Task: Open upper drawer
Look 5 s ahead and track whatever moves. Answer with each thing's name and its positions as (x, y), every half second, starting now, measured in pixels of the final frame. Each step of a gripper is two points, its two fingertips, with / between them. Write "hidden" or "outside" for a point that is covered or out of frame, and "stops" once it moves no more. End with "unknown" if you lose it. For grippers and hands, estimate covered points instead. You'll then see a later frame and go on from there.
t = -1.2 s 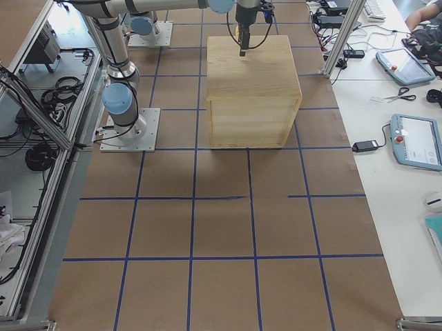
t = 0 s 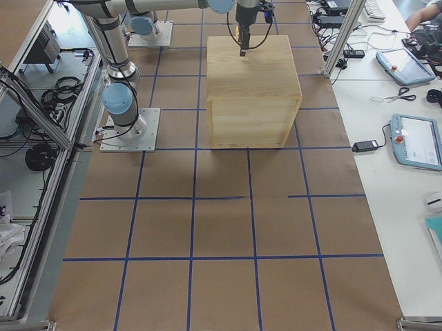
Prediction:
right gripper: (245, 22)/(245, 19) (245, 27)/(245, 24) (246, 31)/(246, 29) (246, 36)/(246, 33) (246, 40)/(246, 37) (247, 44)/(247, 41) (247, 46)/(247, 43) (247, 47)/(247, 44) (246, 44)/(246, 41) (246, 37)/(246, 34) (246, 30)/(246, 27)

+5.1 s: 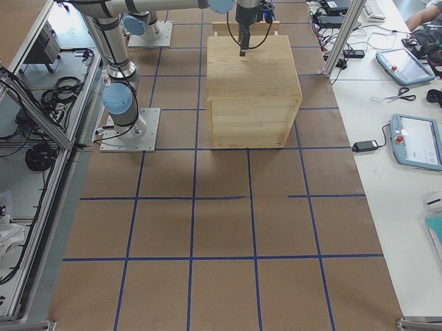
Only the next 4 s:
wooden drawer: (247, 47) (246, 43) (246, 38) stops
right gripper: (246, 28)/(246, 25) (246, 24)/(246, 21) (245, 20)/(245, 17) stops

